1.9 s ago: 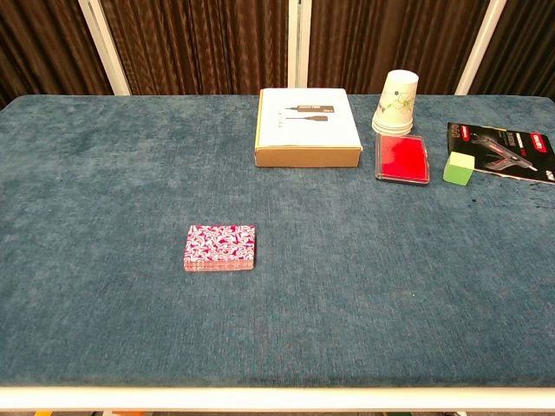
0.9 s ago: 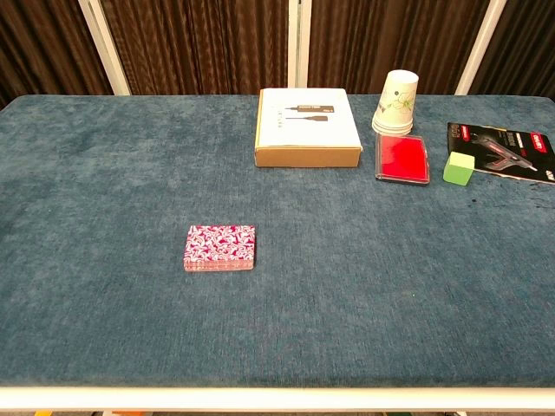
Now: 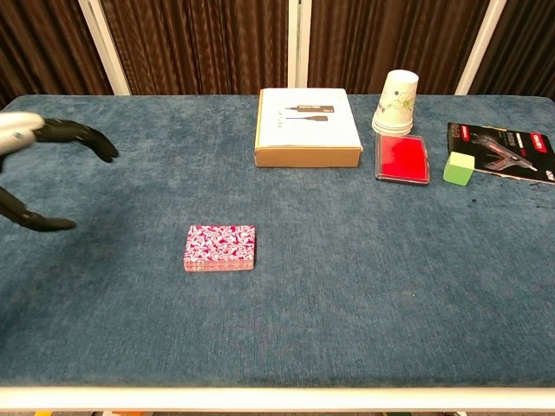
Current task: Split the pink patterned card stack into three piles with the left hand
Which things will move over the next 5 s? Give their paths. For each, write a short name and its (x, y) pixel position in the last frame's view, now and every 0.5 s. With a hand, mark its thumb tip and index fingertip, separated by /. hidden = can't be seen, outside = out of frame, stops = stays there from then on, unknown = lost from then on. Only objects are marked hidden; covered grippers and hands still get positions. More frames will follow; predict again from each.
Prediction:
white robot hand with black fingers: (74, 224)/(116, 155) (141, 246)/(177, 178) (188, 262)/(220, 195) (206, 269)/(234, 202) (209, 269)/(234, 204) (210, 264)/(232, 199) (210, 265)/(233, 201) (212, 269)/(235, 205) (214, 270)/(237, 208) (217, 267)/(238, 209) (218, 265)/(237, 206)

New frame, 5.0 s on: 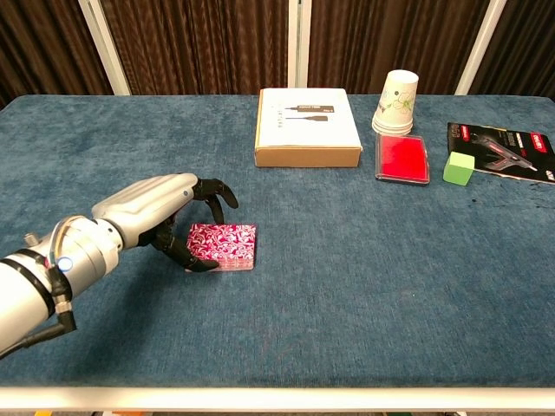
thin pink patterned card packet: (221, 243) (221, 243) (221, 243) (220, 240) (210, 224) (177, 188) (149, 191) (158, 198) stops
white robot hand with black fingers: (218, 264)/(237, 206) (218, 263)/(237, 206) (219, 263)/(238, 206) (219, 260)/(236, 204) (209, 243)/(224, 188) (176, 206)/(188, 154) (146, 206)/(160, 158) (153, 207)/(168, 159) (176, 215)/(196, 158) (204, 250)/(226, 186) (210, 263)/(232, 200)

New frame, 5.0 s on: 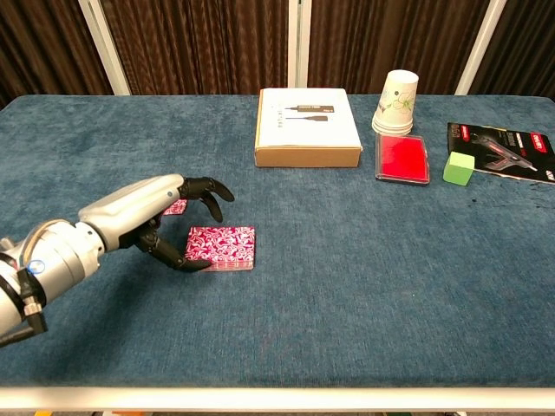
white robot hand with black fingers: (210, 263)/(232, 200) (214, 265)/(236, 204) (214, 266)/(235, 205) (213, 266)/(234, 205) (212, 266)/(233, 205) (212, 266)/(230, 211) (212, 263)/(223, 224) (211, 264)/(217, 233) (209, 264)/(205, 242) (209, 264)/(199, 244) (209, 261)/(199, 241)

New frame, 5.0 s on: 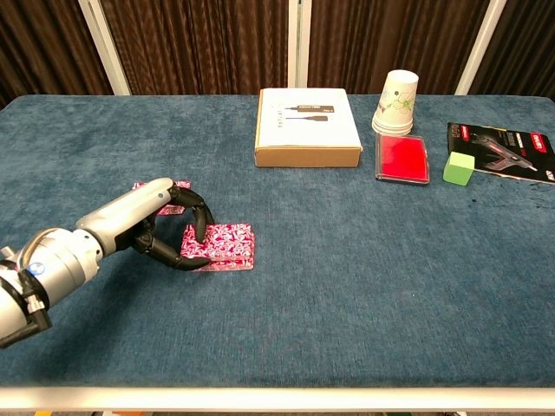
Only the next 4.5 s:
pink patterned card packet: (217, 243) (221, 224) (233, 208) (249, 205) (251, 205) (252, 209) stops
white robot hand with black fingers: (209, 261)/(199, 241) (214, 241)/(205, 222) (228, 224)/(217, 206) (244, 220)/(235, 201) (246, 219)/(244, 187) (242, 217)/(244, 183) (226, 204)/(230, 164) (135, 171)/(143, 121) (53, 146)/(63, 89) outside

